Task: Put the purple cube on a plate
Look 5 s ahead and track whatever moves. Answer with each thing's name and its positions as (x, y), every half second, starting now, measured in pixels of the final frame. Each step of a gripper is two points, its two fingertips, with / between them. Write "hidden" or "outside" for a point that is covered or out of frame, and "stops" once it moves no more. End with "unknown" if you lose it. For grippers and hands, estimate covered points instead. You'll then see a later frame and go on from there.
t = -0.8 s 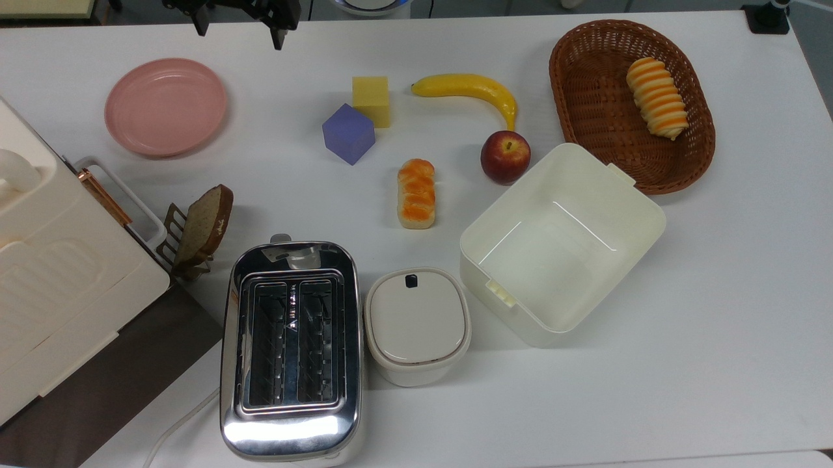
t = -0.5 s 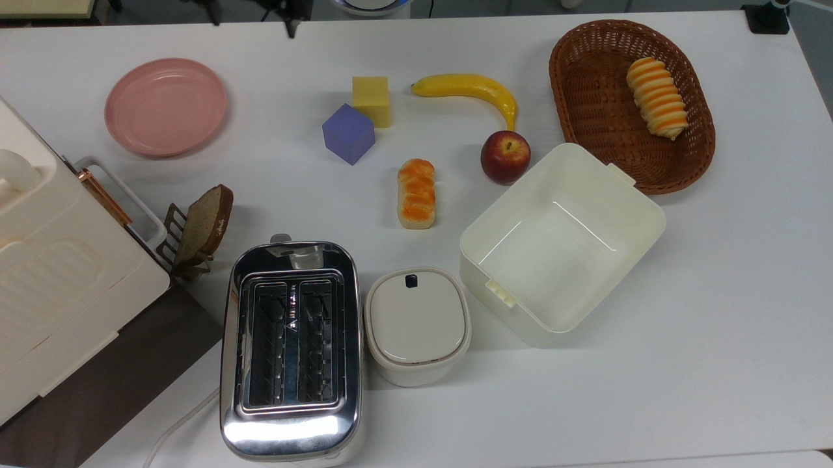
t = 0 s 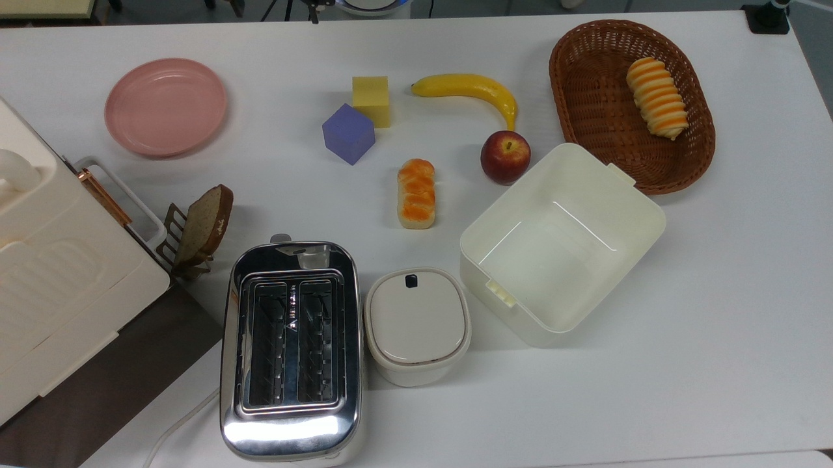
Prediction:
purple cube: (349, 134) (349, 134) (349, 134) (349, 134) (349, 134) (349, 134) (350, 133) (352, 129) (329, 118) (319, 113) hidden
gripper: (244, 12)/(312, 18) (242, 13)/(310, 17) (244, 20)/(312, 23) (246, 61)/(312, 55) (260, 113)/(319, 96) (287, 144)/(337, 121) (328, 146)/(372, 117) (345, 150)/(383, 122) (329, 137)/(339, 131) (268, 96)/(297, 84) (292, 94)/(339, 68)

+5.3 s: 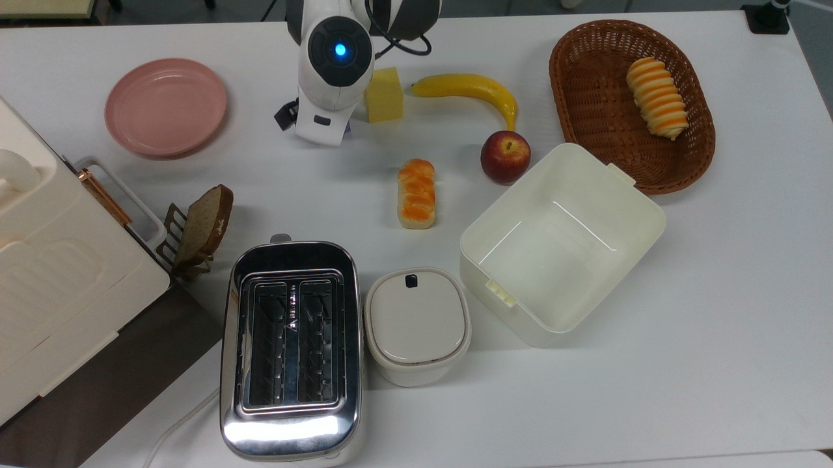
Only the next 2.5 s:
purple cube: hidden (315, 112) (225, 108) (165, 102) (169, 108) (169, 108)
gripper: (303, 113)/(347, 88) (302, 115)/(330, 100) (196, 96)/(230, 88) (148, 99)/(183, 92) (146, 100)/(204, 94) (231, 76)/(297, 83)

